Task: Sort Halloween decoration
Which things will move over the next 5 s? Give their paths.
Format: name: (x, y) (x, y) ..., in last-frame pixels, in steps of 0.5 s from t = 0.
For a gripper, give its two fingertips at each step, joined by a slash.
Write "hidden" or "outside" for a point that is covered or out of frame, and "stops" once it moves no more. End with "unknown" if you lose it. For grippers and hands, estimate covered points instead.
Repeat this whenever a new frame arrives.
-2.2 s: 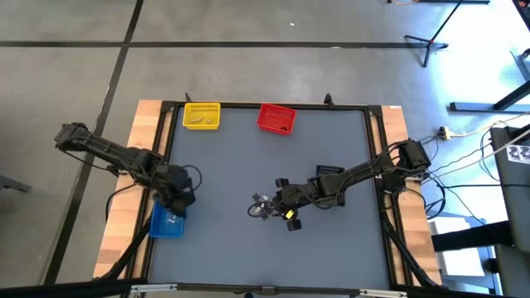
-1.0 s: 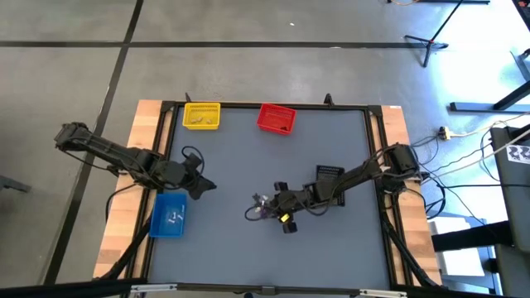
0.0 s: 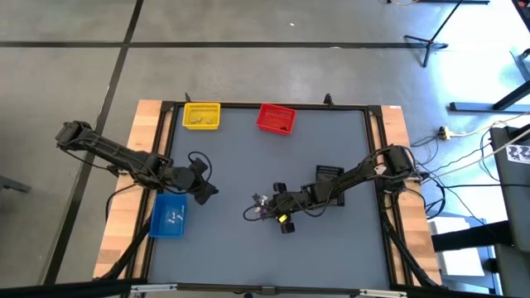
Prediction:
black toy spider: (267, 209) (267, 209) (267, 209) (267, 208) (269, 202) (272, 195) hidden hidden hidden hidden hidden
robot's left gripper: (216, 189)/(218, 192) (217, 189)/(219, 192) (217, 189)/(219, 191) (217, 189)/(219, 192) (217, 188)/(219, 191) (221, 177)/(223, 180) (228, 169)/(229, 175) stops
robot's right gripper: (270, 217)/(268, 208) (270, 216)/(268, 208) (269, 212)/(269, 210) (269, 212)/(269, 211) (273, 208)/(273, 207) (272, 174)/(272, 173) (278, 139)/(278, 138) (283, 125)/(283, 124) (282, 122)/(282, 121) stops

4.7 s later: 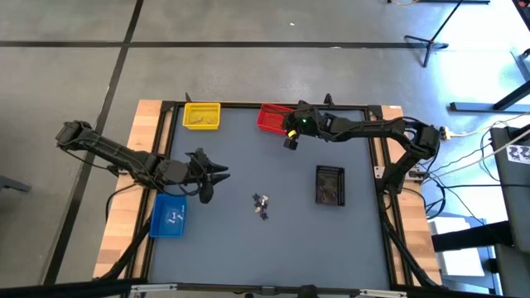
robot's left gripper: (228, 170)/(230, 175) (239, 178)/(240, 183) (253, 190)/(253, 196) (261, 196)/(261, 202) (259, 194)/(259, 200) (256, 195)/(256, 200) (255, 197)/(255, 202) (254, 198)/(254, 204) (254, 193)/(255, 199) stops

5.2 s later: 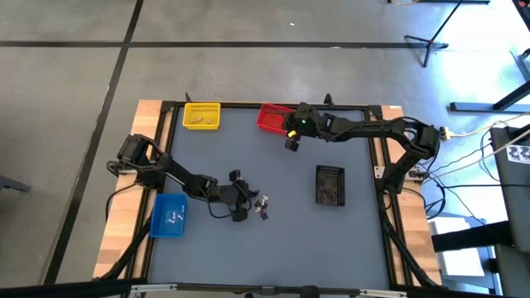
black toy spider: (257, 193) (259, 192) (261, 185) (265, 172) (266, 157) (273, 135) (273, 126) (270, 119) (267, 113) (267, 113) hidden
robot's left gripper: (256, 195)/(256, 195) (259, 194)/(259, 194) (261, 189)/(261, 189) (265, 176)/(265, 176) (266, 161)/(266, 161) (271, 139)/(271, 139) (274, 119)/(274, 119) (268, 113)/(268, 113) stops
robot's right gripper: (283, 128)/(286, 121) (283, 129)/(286, 122) (284, 127)/(286, 121) (284, 136)/(286, 128) (278, 168)/(278, 159) (276, 183)/(275, 174) stops

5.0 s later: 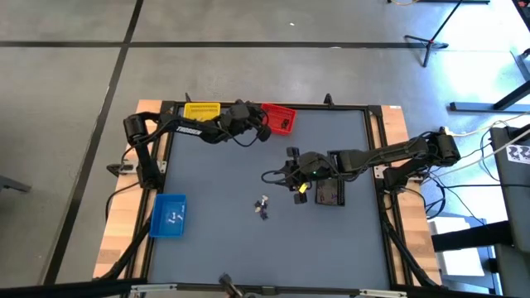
robot's left gripper: (267, 112)/(267, 112) (266, 111)/(268, 113) (268, 115)/(270, 117) (277, 130)/(278, 132) (262, 157)/(263, 160) (256, 170)/(256, 173) stops
robot's right gripper: (276, 183)/(275, 175) (276, 183)/(275, 175) (276, 183)/(274, 175) (276, 183)/(275, 175) (277, 184)/(276, 175) (275, 196)/(274, 188) (267, 200)/(268, 192) stops

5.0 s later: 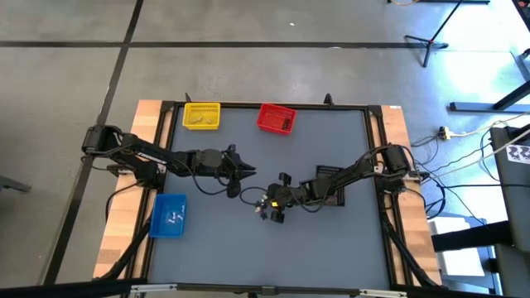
small white toy skull: (265, 198) (267, 197) (270, 193) (267, 186) (264, 186) (263, 186) (262, 184) stops
robot's left gripper: (256, 170)/(256, 173) (256, 171)/(256, 174) (257, 174)/(256, 178) (259, 184)/(258, 187) (258, 188)/(257, 192) (259, 185)/(258, 189) (259, 183)/(258, 192) (259, 182)/(258, 191) (260, 182)/(258, 191) (260, 180)/(259, 187) (259, 182)/(259, 185)
robot's right gripper: (266, 199)/(266, 196) (268, 200)/(268, 198) (271, 196)/(271, 193) (268, 187)/(269, 185) (265, 190)/(265, 187) (265, 189)/(265, 187) (263, 187)/(263, 185) (261, 186)/(261, 183) stops

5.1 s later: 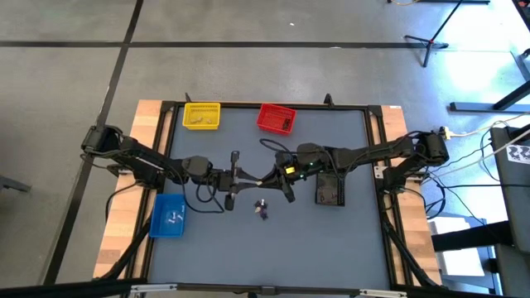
robot's left gripper: (259, 182)/(259, 185) (259, 182)/(259, 184) (260, 180)/(259, 181) (255, 152)/(256, 154) (239, 115)/(240, 116) (225, 112)/(226, 112) (210, 116)/(212, 116) (206, 114)/(207, 115) (205, 114)/(208, 115) (205, 113)/(209, 115) (234, 120)/(236, 123)
robot's right gripper: (259, 184)/(259, 182) (259, 185)/(259, 180) (262, 189)/(261, 181) (270, 192)/(269, 184) (272, 192)/(271, 184) (275, 193)/(274, 184) (274, 187)/(274, 178) stops

